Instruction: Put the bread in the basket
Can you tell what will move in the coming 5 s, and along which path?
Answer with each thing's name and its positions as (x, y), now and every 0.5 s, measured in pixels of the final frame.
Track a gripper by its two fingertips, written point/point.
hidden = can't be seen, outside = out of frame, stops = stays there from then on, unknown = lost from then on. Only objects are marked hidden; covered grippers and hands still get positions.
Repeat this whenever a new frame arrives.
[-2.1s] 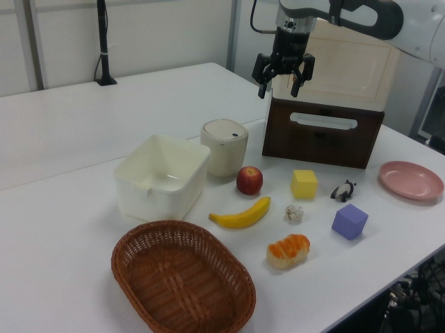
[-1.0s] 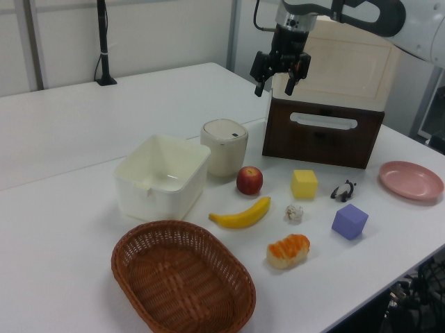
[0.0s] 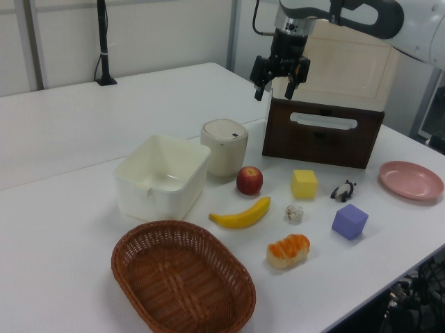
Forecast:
gripper: (287, 98)/(259, 100) (288, 104)/(260, 105) (300, 118)/(271, 119) (313, 134)/(279, 131) (307, 158)/(273, 155) (295, 177)/(259, 164) (292, 202)/(260, 186) (299, 223)/(267, 209) (305, 231)/(272, 217) (302, 238)/(271, 224) (305, 246)/(273, 232)

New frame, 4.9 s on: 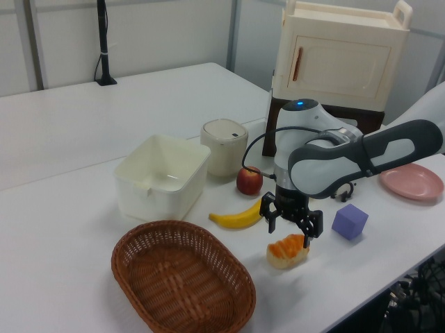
bread roll: (288, 251) (288, 251) (288, 251) (285, 248) (265, 206) (229, 187) (191, 204) (177, 239) (183, 259) (194, 270) (192, 271)
gripper: (305, 245)/(273, 232) (304, 252)/(272, 240) (296, 255)/(279, 248) (288, 249)/(284, 248) (268, 206)/(264, 205) (225, 184)/(221, 183) (192, 200)/(187, 200) (176, 246)/(171, 247) (183, 248)/(164, 251) (194, 241)/(152, 248) (214, 177)/(176, 185)

